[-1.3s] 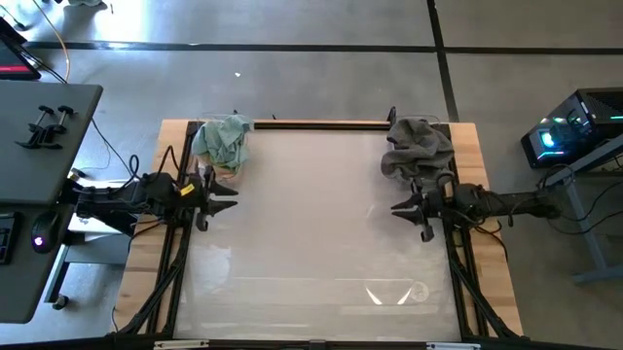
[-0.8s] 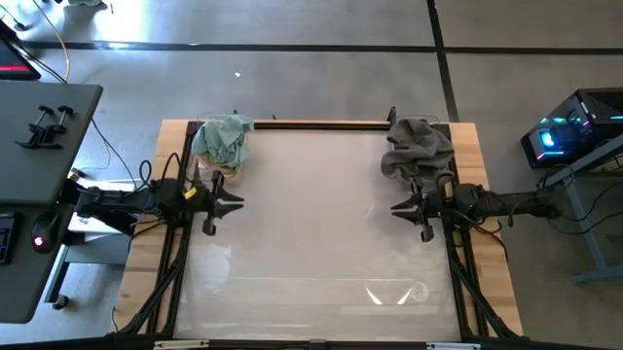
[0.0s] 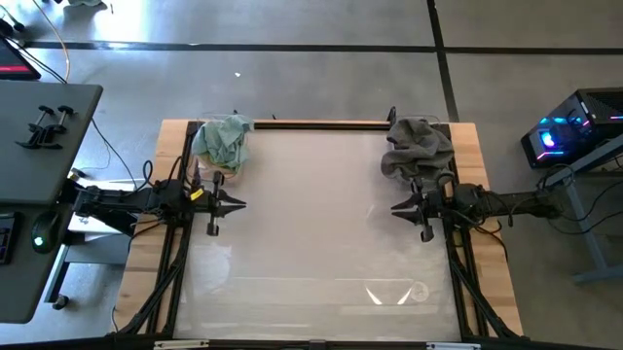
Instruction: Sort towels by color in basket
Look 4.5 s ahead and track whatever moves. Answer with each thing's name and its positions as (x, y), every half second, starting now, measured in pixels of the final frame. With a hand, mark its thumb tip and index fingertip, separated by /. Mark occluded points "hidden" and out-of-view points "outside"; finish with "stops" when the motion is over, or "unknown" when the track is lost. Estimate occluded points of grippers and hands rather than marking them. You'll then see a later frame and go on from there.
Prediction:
human hand: outside outside outside outside outside outside outside (11, 251)/(29, 229) (20, 240)/(39, 218) (20, 240)/(38, 218)

